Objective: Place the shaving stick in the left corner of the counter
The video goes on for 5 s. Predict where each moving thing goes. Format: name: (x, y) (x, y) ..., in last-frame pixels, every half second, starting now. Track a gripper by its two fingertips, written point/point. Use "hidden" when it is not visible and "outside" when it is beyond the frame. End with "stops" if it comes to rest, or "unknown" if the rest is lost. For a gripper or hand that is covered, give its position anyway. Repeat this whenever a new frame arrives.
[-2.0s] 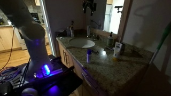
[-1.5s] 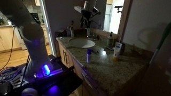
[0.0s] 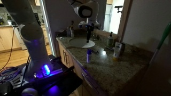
dark shaving razor: (95, 52) (95, 52) (95, 52) (95, 52) (95, 52) (95, 52) (95, 49) (93, 43) (89, 37) (84, 32) (79, 27)
gripper: (88, 42)/(88, 39) (88, 45)/(90, 41) (90, 47)/(93, 43) (89, 50)/(92, 46) (89, 53)/(93, 49) (90, 52)/(93, 50) (92, 51)/(92, 51) (92, 45)/(92, 45) (91, 41)/(91, 41) (81, 32)/(81, 32) (78, 31)/(78, 30)

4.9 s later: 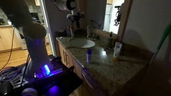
dark shaving razor: (80, 27) (74, 25) (75, 25) (77, 26) (78, 27) (79, 27) (80, 29) (81, 31) (81, 34) (81, 35) (81, 35)
gripper: (79, 30)/(79, 30) (74, 26)/(73, 26) (75, 26)/(74, 26) (77, 26)/(77, 26) (77, 28)/(77, 28) (79, 30)/(79, 30) (80, 31)/(79, 30) (81, 33)/(81, 33) (81, 35)/(81, 34) (82, 36)/(81, 35) (81, 31)/(80, 29)

